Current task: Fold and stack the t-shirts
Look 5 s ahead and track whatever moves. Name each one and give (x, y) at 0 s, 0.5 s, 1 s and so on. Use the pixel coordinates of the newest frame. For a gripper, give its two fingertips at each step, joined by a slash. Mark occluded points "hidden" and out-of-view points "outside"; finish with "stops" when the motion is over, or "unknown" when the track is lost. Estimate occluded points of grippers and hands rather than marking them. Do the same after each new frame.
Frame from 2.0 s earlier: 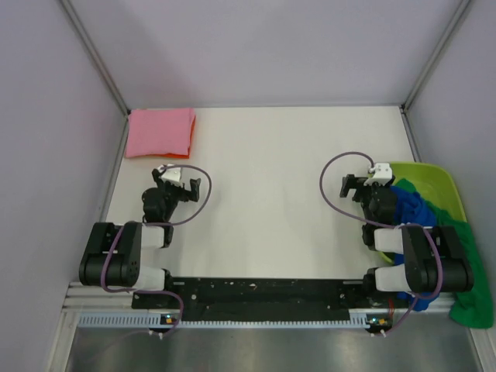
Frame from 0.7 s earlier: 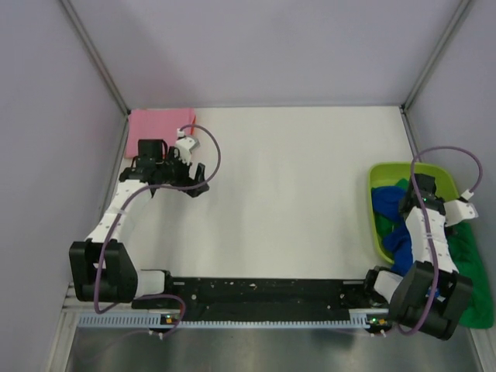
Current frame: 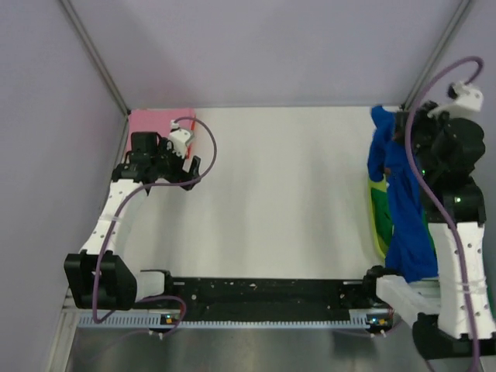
blue printed t-shirt: (403, 198) (249, 182) (236, 195) (247, 205) (246, 204) (260, 184) (277, 170) (275, 191) (271, 186) (271, 184) (271, 180)
robot's left gripper: (179, 166)/(200, 179) (129, 157)/(156, 159) (131, 159)/(157, 165) (190, 212)/(201, 231) (196, 233)/(197, 233) (191, 184)/(191, 184) (154, 155)/(154, 155) (180, 177)/(180, 177) (186, 166)/(197, 175) (196, 202)/(202, 216) (200, 204)/(200, 204)
robot's right gripper: (397, 112)/(398, 112) (247, 101)/(248, 100) (286, 152)/(308, 145) (304, 182)/(329, 176) (309, 183)/(310, 182) (332, 145)/(333, 145) (373, 130)/(374, 129) (321, 124)/(322, 124) (318, 173)/(343, 170) (293, 225)/(316, 219) (302, 224)/(302, 224)

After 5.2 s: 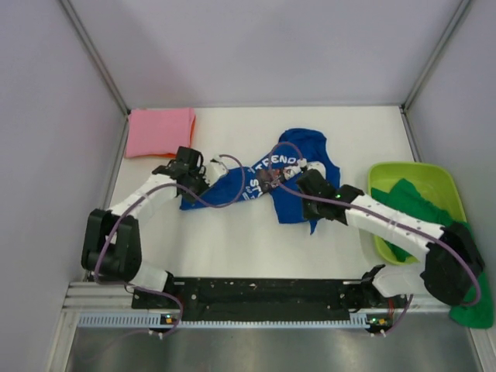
blue printed t-shirt: (271, 178) (250, 187) (251, 190) (254, 191) (253, 188) (256, 178) (266, 183) (270, 207) (264, 206) (260, 206) (260, 208)
robot's left gripper: (196, 197)/(196, 197) (168, 141)/(168, 141) (177, 140)/(188, 149) (187, 177)/(199, 202) (188, 214)/(195, 235) (181, 184)/(181, 184) (107, 131)/(107, 131) (138, 132)/(138, 132) (176, 143)/(176, 143) (175, 155)/(175, 155) (172, 160)/(172, 160)
robot's right gripper: (307, 211)/(308, 211) (337, 182)/(338, 181) (342, 183)/(343, 183) (339, 188)/(340, 188) (339, 188)/(340, 188) (349, 173)/(349, 173) (441, 135)/(442, 135) (398, 117)/(399, 117) (332, 129)/(333, 129) (330, 175)/(331, 175) (326, 183)/(327, 183)

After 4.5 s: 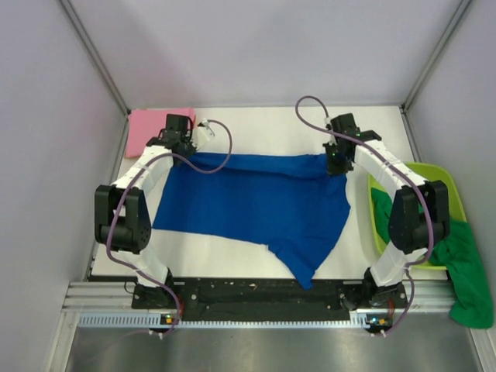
blue printed t-shirt: (260, 206) (260, 208) (260, 208) (265, 202) (269, 198) (269, 198) (266, 199) stops
robot's left gripper: (175, 155)/(175, 155) (172, 160)/(172, 160) (162, 154)/(175, 173) (175, 170)/(183, 179) (178, 175)/(189, 187) (178, 171)/(184, 180) (177, 170)/(177, 170) (170, 157)/(181, 170) (255, 155)/(258, 166) (291, 175)/(292, 187) (291, 179)/(291, 179)
robot's right gripper: (330, 175)/(331, 175) (326, 183)/(327, 183) (326, 187)/(339, 188) (333, 168)/(334, 168) (334, 143)/(346, 144) (332, 181)/(349, 184) (339, 183)/(339, 183) (323, 186)/(324, 186) (322, 165)/(322, 165) (321, 165)/(322, 165) (324, 177)/(325, 177)

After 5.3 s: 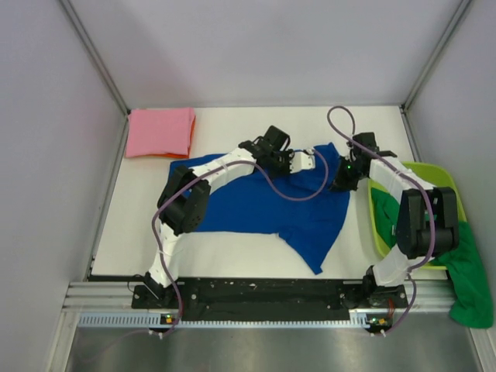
blue printed t-shirt: (262, 200) (262, 200) (267, 199) (273, 198) (278, 198) stops
robot's left gripper: (286, 175)/(286, 175) (282, 179)/(281, 193) (246, 152)/(250, 161) (209, 160)/(215, 169) (208, 148)/(217, 160) (189, 166)/(195, 176) (192, 172)/(196, 179) (193, 173)/(193, 173) (192, 176)/(192, 176) (192, 184)/(192, 184) (190, 177)/(190, 177)
robot's right gripper: (329, 190)/(330, 191) (325, 198)/(337, 202) (331, 161)/(331, 161) (335, 157)/(336, 157) (335, 153)/(351, 155) (325, 195)/(347, 197) (316, 193)/(335, 195) (314, 194)/(333, 196) (313, 187)/(332, 189) (304, 191)/(314, 189) (312, 192)/(313, 191)

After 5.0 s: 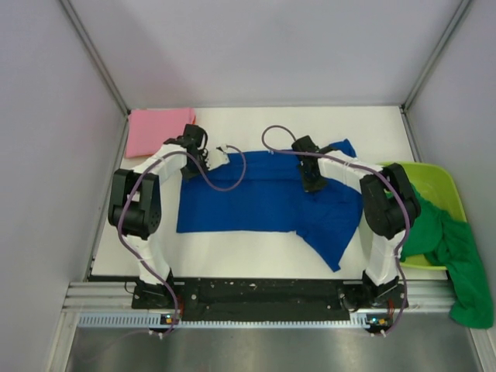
robot's left gripper: (190, 177)/(190, 177) (187, 178)/(187, 180) (191, 160)/(192, 164) (190, 159)/(192, 162) (187, 156)/(189, 158) (189, 154)/(193, 157) (189, 152)/(193, 156) (190, 142)/(197, 148) (195, 189)/(198, 201) (188, 214)/(190, 224) (189, 211)/(189, 211)
robot's right gripper: (313, 192)/(313, 192) (312, 196)/(315, 195) (311, 174)/(319, 173) (340, 159)/(341, 159) (352, 158)/(352, 158) (347, 147)/(347, 147) (353, 147)/(354, 147) (347, 125)/(355, 129) (311, 203)/(332, 188) (331, 265)/(331, 244) (327, 251)/(327, 250)

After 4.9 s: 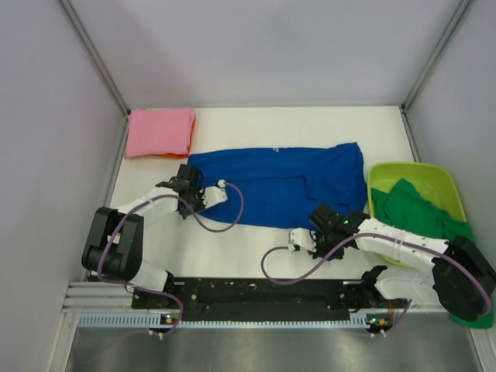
blue printed t-shirt: (281, 192) (280, 185) (279, 178) (276, 174) (275, 173) (275, 172) (275, 172) stops
robot's left gripper: (190, 211)/(190, 211) (192, 187)/(192, 187) (191, 179)/(191, 179) (190, 182)/(190, 182) (190, 183)/(190, 183) (184, 175)/(190, 184) (186, 173)/(191, 178) (183, 179)/(187, 183) (180, 180)/(184, 184) (209, 161)/(214, 169) (187, 185)/(192, 197)
robot's right gripper: (328, 255)/(328, 254) (331, 202)/(331, 201) (342, 184)/(342, 183) (342, 164)/(343, 164) (340, 157)/(340, 156) (341, 146)/(354, 135) (304, 159)/(319, 154) (312, 165)/(315, 163) (306, 133)/(309, 131) (342, 135)/(355, 134) (341, 187)/(361, 191)

